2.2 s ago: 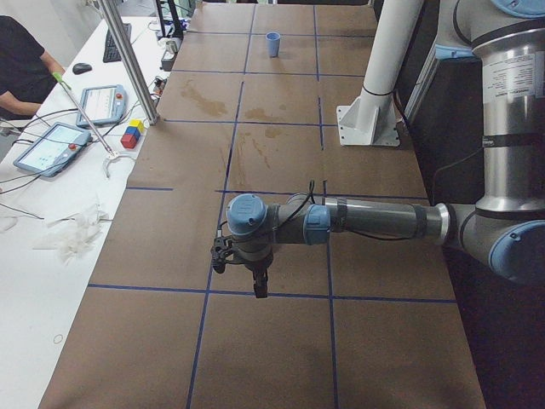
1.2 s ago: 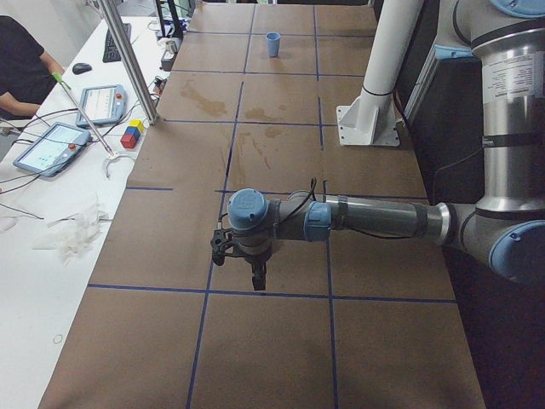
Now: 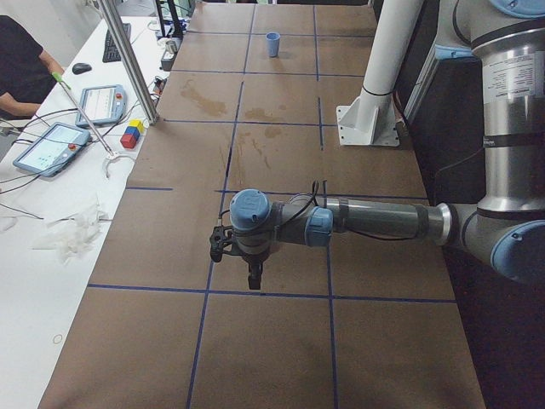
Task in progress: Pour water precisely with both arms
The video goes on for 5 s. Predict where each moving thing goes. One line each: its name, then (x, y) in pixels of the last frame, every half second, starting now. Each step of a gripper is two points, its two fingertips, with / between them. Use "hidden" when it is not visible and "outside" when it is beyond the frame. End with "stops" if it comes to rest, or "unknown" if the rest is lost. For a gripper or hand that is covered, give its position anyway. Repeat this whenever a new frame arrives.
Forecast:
light green bowl: hidden hidden hidden (254, 225) (251, 209) (249, 194) (255, 162) (264, 129) (266, 124) (269, 120) (269, 119)
robot's left gripper: (257, 283)/(259, 253) (258, 276)/(262, 248) (256, 258)/(259, 233) (260, 250)/(261, 227) (265, 247)/(265, 234) (256, 221)/(256, 220) (255, 170)/(255, 169) (268, 137)/(268, 136) (271, 129)/(271, 129) (271, 129)/(271, 128) (270, 129)/(272, 117)

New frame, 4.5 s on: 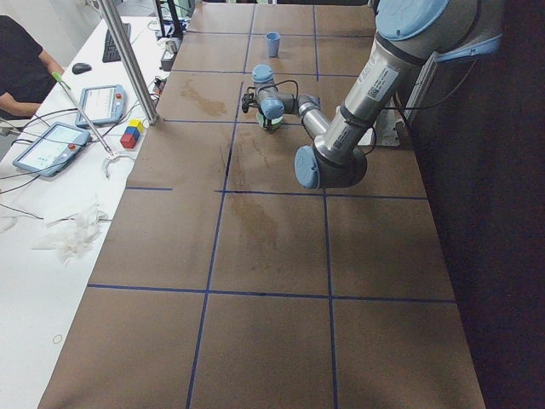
robot's left gripper: (271, 130)/(271, 128) (270, 128)/(272, 115) (270, 118)/(271, 99) (273, 122)/(273, 103) (273, 126)/(274, 107) (273, 125)/(274, 106) stops
robot's right gripper: (291, 4)/outside (291, 5)/outside (289, 10)/(285, 4) (285, 23)/(282, 18) (284, 33)/(283, 27) (284, 40)/(284, 33) (285, 47)/(284, 38) (282, 48)/(282, 39) (281, 47)/(281, 39) stops

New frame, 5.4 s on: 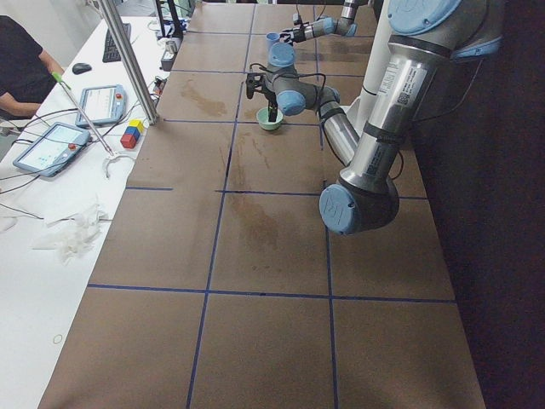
blue cup: (272, 44) (272, 44) (272, 44) (272, 44) (271, 43) (265, 42) (258, 46) (257, 55) (259, 63) (262, 70) (265, 77)
robot's right gripper: (276, 47)/(276, 39) (275, 47)/(275, 38) (272, 47)/(273, 38) (270, 47)/(271, 38) (268, 47)/(269, 39) (262, 46)/(263, 36) (256, 52)/(255, 41) (254, 62)/(251, 50) (261, 77)/(258, 64) (265, 83)/(262, 69) (267, 88)/(263, 73)

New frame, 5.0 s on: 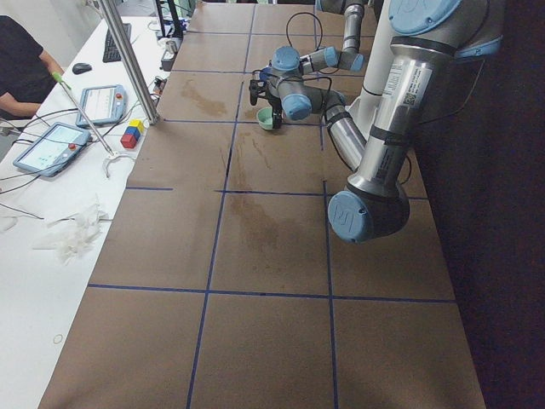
blue cup: (266, 78) (266, 80) (266, 82) (266, 81) (266, 81) (267, 78) (268, 73) (270, 61) (272, 46) (273, 40) (273, 41)
robot's right gripper: (267, 88)/(263, 73) (267, 90)/(262, 73) (268, 92)/(262, 75) (267, 92)/(262, 77) (267, 93)/(262, 76) (267, 90)/(263, 76) (267, 81)/(265, 74) (269, 58)/(268, 54) (270, 40)/(271, 37) stops

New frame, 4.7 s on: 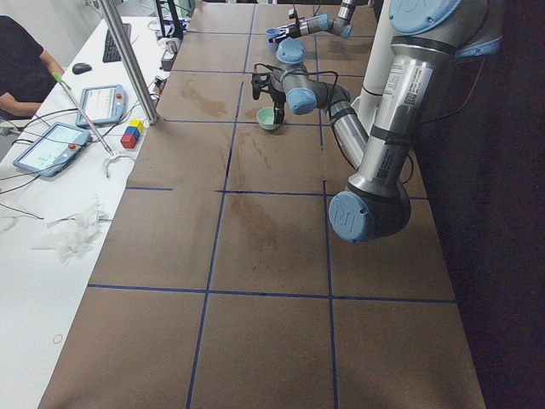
robot's left gripper: (276, 123)/(276, 103) (278, 123)/(277, 103) (279, 122)/(278, 102) (279, 121)/(278, 101) (279, 123)/(279, 102) (280, 123)/(279, 102) (282, 123)/(281, 103) (288, 125)/(286, 106) (279, 127)/(277, 110) (276, 130)/(274, 114) (276, 130)/(274, 118)
robot's right gripper: (270, 42)/(271, 36) (270, 43)/(272, 37) (270, 43)/(272, 37) (271, 43)/(273, 35) (271, 40)/(272, 33) (270, 35)/(271, 28) (268, 30)/(269, 23) (260, 17)/(261, 10) outside outside outside

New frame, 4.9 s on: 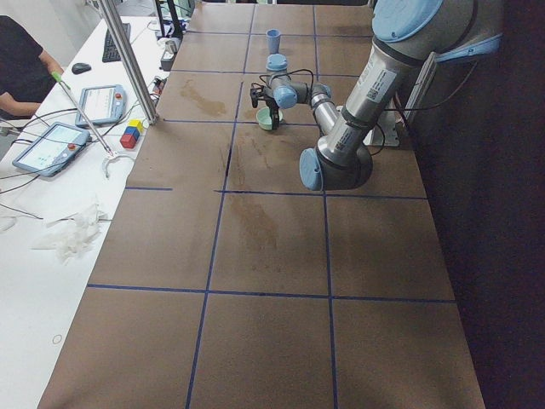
light green bowl: (269, 119) (269, 119) (269, 119) (264, 127) (257, 139) (259, 168) (261, 198) (264, 222) (267, 230) (271, 238) (271, 239)
robot's left gripper: (276, 130)/(273, 117) (277, 131)/(275, 125) (275, 129)/(275, 128) (267, 132)/(267, 131) (260, 149)/(260, 149) (254, 181)/(254, 180) (255, 218)/(256, 218) (262, 238)/(262, 237) (268, 249)/(269, 247) (258, 254)/(263, 237) (234, 248)/(241, 223)

